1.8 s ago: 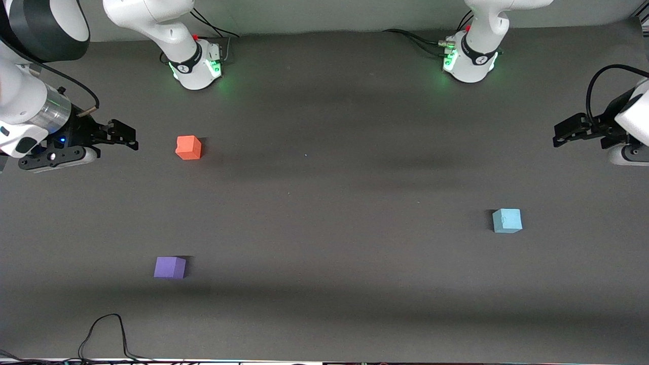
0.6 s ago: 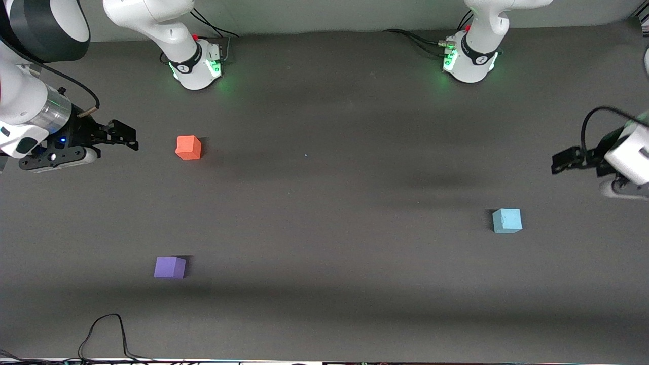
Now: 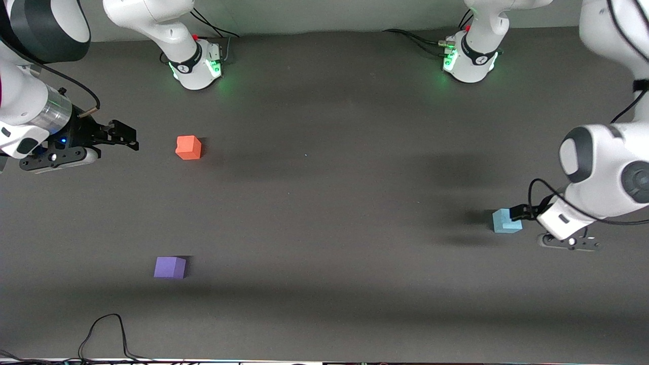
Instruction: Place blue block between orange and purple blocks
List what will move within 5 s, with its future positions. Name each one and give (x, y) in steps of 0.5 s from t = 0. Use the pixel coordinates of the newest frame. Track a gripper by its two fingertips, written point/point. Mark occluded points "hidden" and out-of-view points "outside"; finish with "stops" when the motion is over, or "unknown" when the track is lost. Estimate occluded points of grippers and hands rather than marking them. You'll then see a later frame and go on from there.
light blue block: (507, 220) (507, 220) (507, 220) (515, 220) (483, 212) (414, 197) (346, 181) (316, 180) stops
robot's left gripper: (514, 218)/(547, 220) (500, 227)/(529, 230) (495, 223)/(521, 225) (501, 223)/(518, 225) (521, 209)/(540, 210) (425, 190)/(445, 189) (335, 183)/(353, 180) (303, 181)/(318, 179) (303, 185)/(318, 183) (298, 186)/(324, 184) (338, 203)/(369, 198)

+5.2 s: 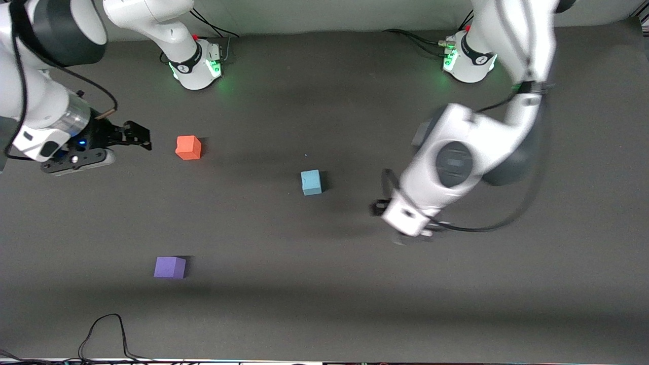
light blue block: (311, 182) (311, 182) (311, 182) (311, 182) (311, 182) (311, 182) (311, 182) (305, 179) (272, 164) (206, 163) (132, 177)
robot's left gripper: (381, 212)/(414, 206) (490, 201)/(525, 199) (545, 163)/(586, 164) (549, 151)/(591, 151) (554, 150)/(599, 152) stops
robot's right gripper: (115, 155)/(149, 147) (202, 126)/(237, 121) (286, 112)/(321, 111) (294, 146)/(324, 143) (292, 177)/(318, 175) (300, 181)/(325, 181) (300, 183)/(324, 182) (301, 185)/(316, 185) (261, 155)/(282, 153) (203, 161)/(225, 159) (117, 178)/(137, 178)

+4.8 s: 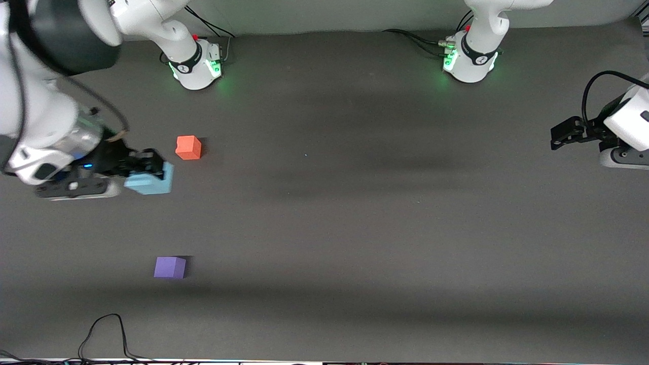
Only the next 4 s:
light blue block: (150, 178) (107, 176) (134, 183) (159, 193) (175, 201) stops
robot's right gripper: (141, 177)/(162, 176) (98, 176)/(117, 176) (119, 180)/(136, 180) (157, 191)/(172, 190) (170, 203)/(184, 203) (169, 205)/(189, 204) (135, 193)/(163, 190) (104, 165)/(139, 158) (108, 155)/(143, 147)

